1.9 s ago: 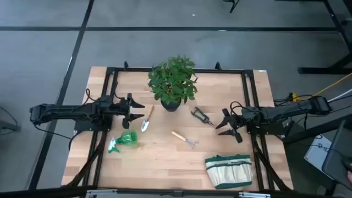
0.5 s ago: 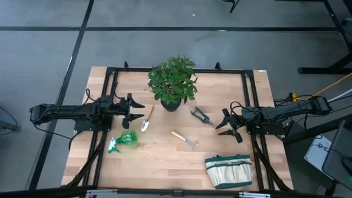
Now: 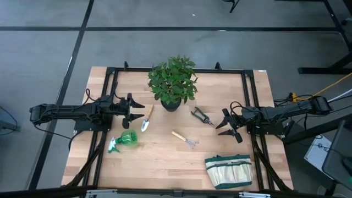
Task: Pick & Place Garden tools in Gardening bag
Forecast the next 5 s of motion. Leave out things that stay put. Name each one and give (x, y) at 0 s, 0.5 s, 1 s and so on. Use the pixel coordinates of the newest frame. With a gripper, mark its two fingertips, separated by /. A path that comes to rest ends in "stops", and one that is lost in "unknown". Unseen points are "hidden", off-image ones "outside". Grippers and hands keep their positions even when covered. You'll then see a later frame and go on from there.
robot's right gripper: (218, 134)/(216, 129) (218, 134)/(215, 128) (217, 133)/(215, 127) (215, 127)/(214, 122) (218, 128)/(216, 123) (229, 145)/(228, 142) (229, 155)/(228, 151) (227, 159)/(226, 154) (228, 163)/(227, 158) (229, 164)/(229, 163) (229, 163)/(229, 163)

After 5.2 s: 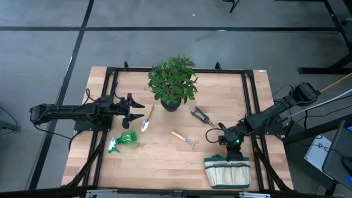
green and cream gardening bag: (228, 173) (222, 158) (216, 144) (213, 136) (205, 140) (202, 144) (199, 137) (197, 124) (195, 116) (194, 121) (192, 127)
robot's right gripper: (227, 160)/(227, 160) (221, 153)/(221, 153) (216, 134)/(216, 134) (214, 127)/(214, 127) (207, 134)/(207, 134) (204, 137)/(204, 137) (202, 130)/(202, 130) (202, 118)/(202, 117) (201, 117)/(201, 117) (198, 121)/(198, 121) (196, 132)/(195, 131)

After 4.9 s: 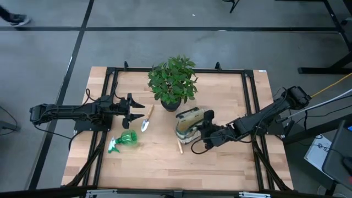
robot's right gripper: (196, 127)/(196, 127) (194, 136)/(195, 132) (197, 142)/(197, 135) (201, 147)/(200, 140) (201, 147)/(200, 141) (213, 156)/(210, 150) (215, 134)/(215, 128) (207, 123)/(209, 117) (207, 119)/(208, 113) (207, 118)/(208, 113) (210, 122)/(210, 121)

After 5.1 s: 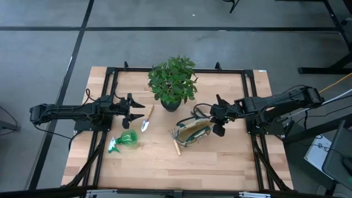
green and cream gardening bag: (195, 131) (207, 130) (219, 122) (222, 118) (222, 116) stops
robot's right gripper: (211, 121)/(211, 121) (223, 119)/(223, 119) (234, 106)/(234, 106) (235, 99)/(235, 99) (234, 98)/(234, 98) (231, 99)/(232, 98) (225, 104)/(230, 99) (211, 107)/(216, 102) (200, 117)/(203, 111) (198, 129)/(200, 121) (204, 154)/(201, 144)

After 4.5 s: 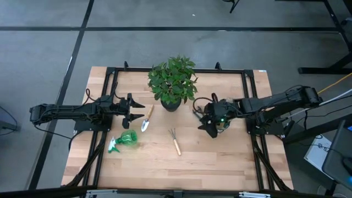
green and cream gardening bag: (222, 115) (223, 114) (223, 113) (224, 109) (226, 104) (226, 104) (227, 105) (228, 106) (230, 106) (232, 101) (232, 101)
robot's right gripper: (198, 129)/(200, 121) (204, 154)/(201, 144) (206, 153)/(207, 144) (212, 137)/(215, 130) (220, 131)/(223, 125) (213, 134)/(216, 129) (210, 135)/(213, 130) (205, 137)/(208, 132) (213, 134)/(215, 128) (219, 127)/(222, 121) (208, 132)/(210, 125)

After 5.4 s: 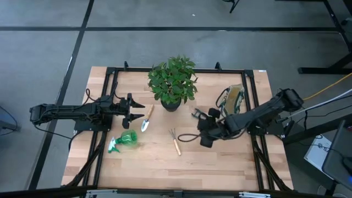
dark pruning shears: (203, 118) (203, 118) hidden hidden hidden hidden (208, 123) (208, 125) (210, 122) (218, 114) (227, 106)
robot's right gripper: (201, 129)/(203, 122) (197, 123)/(198, 116) (198, 124)/(199, 118) (198, 122)/(200, 116) (197, 124)/(198, 122) (200, 127)/(200, 126) (201, 128)/(201, 127) (204, 130)/(204, 128) (203, 124)/(203, 122) (212, 117)/(213, 115) (222, 107)/(222, 105)

